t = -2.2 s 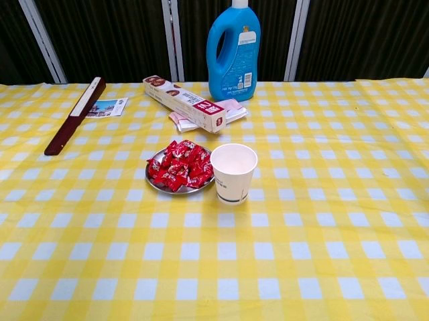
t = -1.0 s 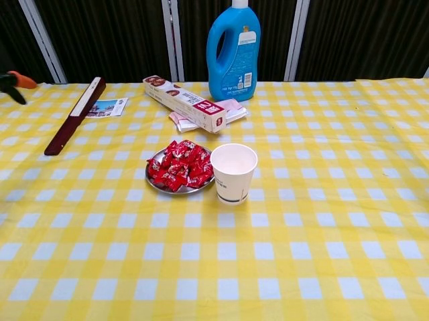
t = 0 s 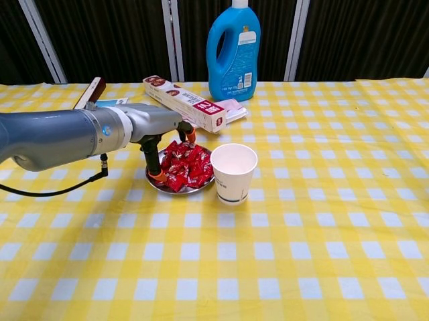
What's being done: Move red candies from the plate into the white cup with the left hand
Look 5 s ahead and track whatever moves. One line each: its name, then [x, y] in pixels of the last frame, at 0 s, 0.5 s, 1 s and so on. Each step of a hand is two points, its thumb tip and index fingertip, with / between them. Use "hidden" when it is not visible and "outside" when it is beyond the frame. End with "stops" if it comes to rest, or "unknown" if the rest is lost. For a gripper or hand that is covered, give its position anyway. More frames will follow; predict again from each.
red wrapped candy: [170, 181] [172, 182] [167, 181] [163, 182] stops
red wrapped candy: [193, 156] [193, 162] [194, 160] [201, 136] [220, 122] [245, 146] [243, 164] [240, 177] stops
red wrapped candy: [178, 168] [177, 169] [180, 159] [188, 132] [205, 118] [231, 147] [232, 170] [228, 173] stops
red wrapped candy: [196, 170] [194, 175] [192, 169] [192, 164] [192, 163] [192, 163] [192, 163] [192, 163] [192, 166] [190, 171] [187, 173]
red wrapped candy: [199, 179] [201, 178] [205, 175] [206, 174] [206, 175] [206, 175] [206, 175] [206, 175] [206, 174] [205, 175] [204, 177]
red wrapped candy: [184, 150] [178, 159] [176, 161] [176, 162] stops
left robot hand: [166, 180]/[192, 142] [165, 189]/[186, 156] [177, 172]/[186, 152] [189, 142]/[193, 126] [208, 129]/[212, 113] [231, 153]/[238, 137] [228, 158]/[240, 137] [208, 154]/[228, 121] [180, 171]/[204, 133] [181, 187]/[200, 158] [181, 183]/[191, 163]

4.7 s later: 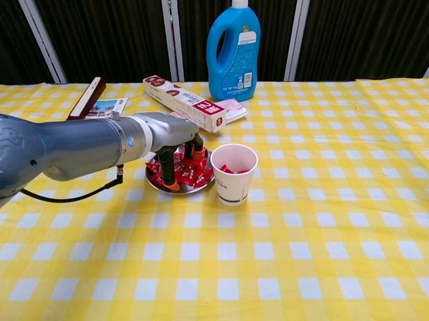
red wrapped candy: [188, 173] [187, 174] [185, 152] [204, 126] [239, 145] [239, 166] stops
red wrapped candy: [158, 168] [160, 168] [160, 168] [160, 168] [160, 168] [160, 168] [160, 168] [162, 168] [162, 168] [164, 170] [165, 174]
left robot hand: [179, 189]/[197, 161] [183, 179]/[187, 165] [184, 153]/[185, 142] [202, 128]/[203, 113] [236, 145]/[238, 129] [238, 162]/[251, 140] [223, 148]/[239, 120] [153, 169]/[176, 130] [152, 179]/[172, 146] [161, 186]/[180, 154] [165, 182]/[175, 163]

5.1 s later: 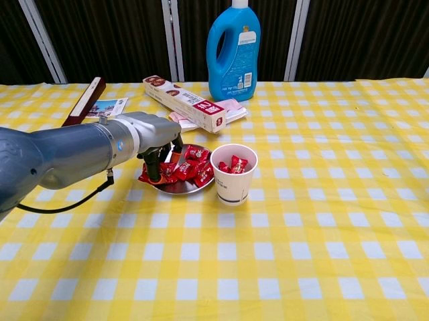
red wrapped candy: [150, 177] [140, 190] [140, 190] [140, 190] [140, 190] [140, 190] [140, 190] [140, 190] [140, 190] [140, 190] [139, 194]
red wrapped candy: [167, 168] [173, 152] [179, 123] [215, 117] [237, 149] [242, 159] stops
red wrapped candy: [166, 175] [169, 159] [179, 135] [214, 130] [228, 159] [228, 165] stops
left robot hand: [165, 181]/[173, 165] [170, 164]/[175, 150] [178, 137]/[181, 121] [212, 132]/[217, 113] [230, 158]/[234, 143] [233, 168]/[243, 149] [210, 140]/[223, 117] [159, 169]/[175, 144] [132, 188]/[146, 169] [120, 197]/[134, 181] [121, 202]/[137, 188]

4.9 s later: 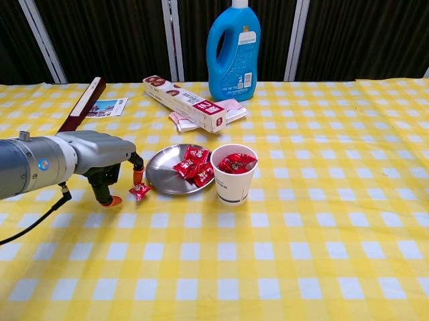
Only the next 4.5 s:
red wrapped candy: [139, 191] [139, 205] [140, 205] [140, 205] [142, 206] [146, 200] [179, 156] [235, 154] stops
left robot hand: [121, 201]/[137, 186] [122, 209]/[138, 195] [129, 204]/[145, 185] [132, 213]/[145, 196] [133, 215]/[147, 200] [141, 203]/[148, 194] [175, 160]/[180, 149] [231, 160]/[235, 147] [225, 162]/[236, 136] [190, 134]/[202, 104]

